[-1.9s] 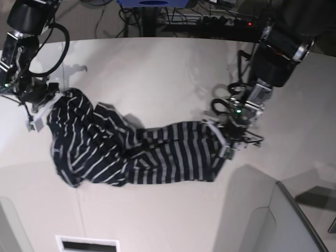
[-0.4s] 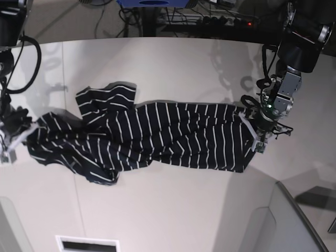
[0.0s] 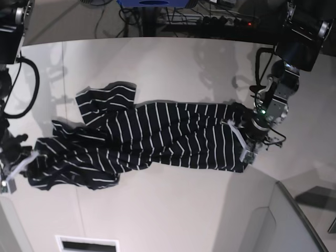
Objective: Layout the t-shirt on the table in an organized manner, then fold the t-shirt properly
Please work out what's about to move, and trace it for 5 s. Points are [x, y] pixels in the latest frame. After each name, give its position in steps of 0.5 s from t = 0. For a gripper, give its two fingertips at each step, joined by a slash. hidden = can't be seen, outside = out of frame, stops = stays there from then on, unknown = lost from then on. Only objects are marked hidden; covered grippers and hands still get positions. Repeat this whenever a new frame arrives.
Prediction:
navy striped t-shirt: [143, 137] [147, 141] [146, 140] [146, 140] [146, 139] [147, 139] [152, 137] stops
robot's left gripper: [241, 150]/[240, 149] [233, 135]/[232, 135] [238, 130]/[238, 130] [243, 125]/[243, 125] [263, 121]/[262, 121] [262, 122]/[262, 122] [262, 124]/[262, 124] [249, 117]/[248, 117] [255, 114]/[243, 115] [255, 126]/[245, 131] [249, 125]/[233, 131]
robot's right gripper: [37, 178]/[36, 178] [48, 204]/[46, 204] [47, 158]/[26, 152] [65, 130]/[44, 123] [65, 128]/[60, 126] [51, 123]/[51, 123] [37, 192]/[36, 192] [39, 209]/[38, 209] [41, 190]/[40, 190] [42, 185]/[41, 184] [42, 184]/[41, 184]

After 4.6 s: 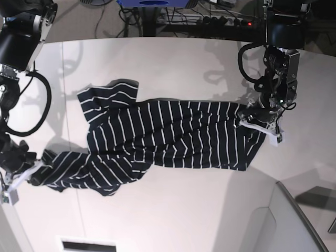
robot's left gripper: [253, 126]/[243, 131] [246, 126]/[229, 131] [240, 130]/[222, 135] [228, 127]/[227, 127] [226, 153]/[224, 153] [239, 116]/[237, 116] [244, 112]/[233, 115] [238, 115]/[225, 120] [232, 117]/[229, 118] [230, 125]/[230, 125] [230, 125]/[228, 126]
robot's right gripper: [42, 184]/[41, 184] [42, 184]/[41, 184] [43, 181]/[42, 181] [43, 181]/[42, 181] [44, 169]/[43, 169] [45, 166]/[44, 166] stops

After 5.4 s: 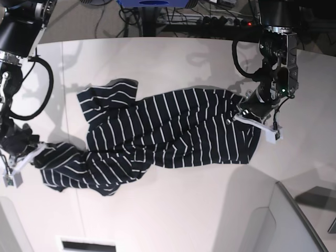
navy striped t-shirt: [152, 134] [152, 134] [152, 134] [152, 134] [155, 136] [155, 135] [156, 132] [160, 127] [164, 144] [170, 147] [175, 149]
robot's left gripper: [239, 126]/[237, 127] [246, 122]/[227, 130] [241, 122]/[229, 128] [234, 125]/[233, 125] [247, 159]/[246, 159] [289, 156]/[289, 157] [300, 124]/[299, 124] [299, 155]/[298, 156] [310, 180]/[310, 181] [303, 192]/[302, 192] [304, 194]/[303, 195]
robot's right gripper: [45, 166]/[44, 166] [45, 166]/[44, 166] [45, 166]/[44, 166] [45, 166]/[44, 165] [43, 158]/[42, 158] [40, 149]/[39, 149] [36, 102]/[35, 102] [14, 156]/[13, 156] [46, 239]/[46, 239] outside outside

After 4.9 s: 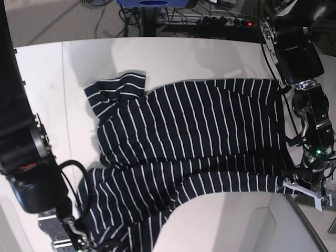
navy striped t-shirt: [175, 150] [176, 147] [176, 146] [176, 146] [177, 145] [180, 142] [174, 135] stops
robot's left gripper: [303, 191]/[302, 191] outside/[315, 204] [268, 146]/[251, 148] [256, 107]/[256, 107] [266, 87]/[266, 86] [273, 83]/[273, 83] [274, 91]/[274, 91] [281, 96]/[267, 98] [288, 89]/[274, 92] [285, 104]/[271, 99] [272, 100]/[261, 89]
robot's right gripper: outside outside [96, 182]/[68, 178] [109, 124]/[80, 123] [110, 93]/[81, 93] [83, 94]/[83, 94] [73, 85]/[72, 85] [73, 85]/[72, 85] [85, 82]/[84, 82] stops

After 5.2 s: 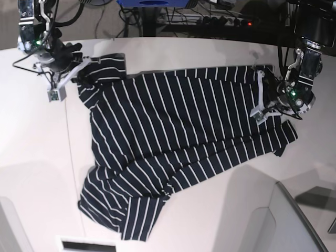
navy striped t-shirt: [174, 135] [174, 135] [174, 135] [174, 135] [178, 135] [181, 135] [175, 153] [172, 168] [176, 165] [178, 161] [178, 161]
robot's left gripper: [266, 96]/[256, 85] [268, 86]/[260, 74] [267, 86]/[262, 79] [264, 81]/[263, 80] [278, 73]/[277, 73] [303, 81]/[302, 80] [309, 131]/[308, 130] [304, 176]/[303, 175] [279, 87]/[278, 87] [283, 76]/[282, 76] [282, 77]/[281, 76]
robot's right gripper: [85, 82]/[85, 83] [85, 82]/[85, 82] [86, 81]/[85, 81] [86, 81]/[85, 81] [87, 81]/[86, 81] [116, 68]/[115, 68] [73, 139]/[72, 140] [50, 197]/[50, 197] [101, 147]/[101, 147] [131, 167]/[107, 169] [126, 159]/[105, 159]

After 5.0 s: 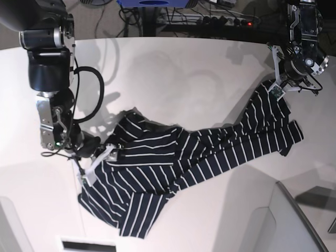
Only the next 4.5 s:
navy striped t-shirt: [178, 161] [178, 161] [175, 155] [175, 153] [175, 153] [175, 153] [177, 152] [178, 148] stops
robot's left gripper: [282, 77]/[281, 76] [283, 76]/[282, 75] [288, 86]/[287, 85] [288, 82]/[287, 82] [288, 80]/[287, 80] [288, 80]/[287, 80] [288, 80]/[287, 79] [292, 76]/[292, 76] stops
robot's right gripper: [126, 159]/[105, 159] [109, 147]/[109, 147] [115, 78]/[115, 78] [117, 86]/[98, 80] [109, 89]/[100, 76] [107, 85]/[106, 84] [130, 57]/[129, 57] [143, 34]/[142, 34] [142, 53]/[127, 54] [137, 76]/[110, 83]

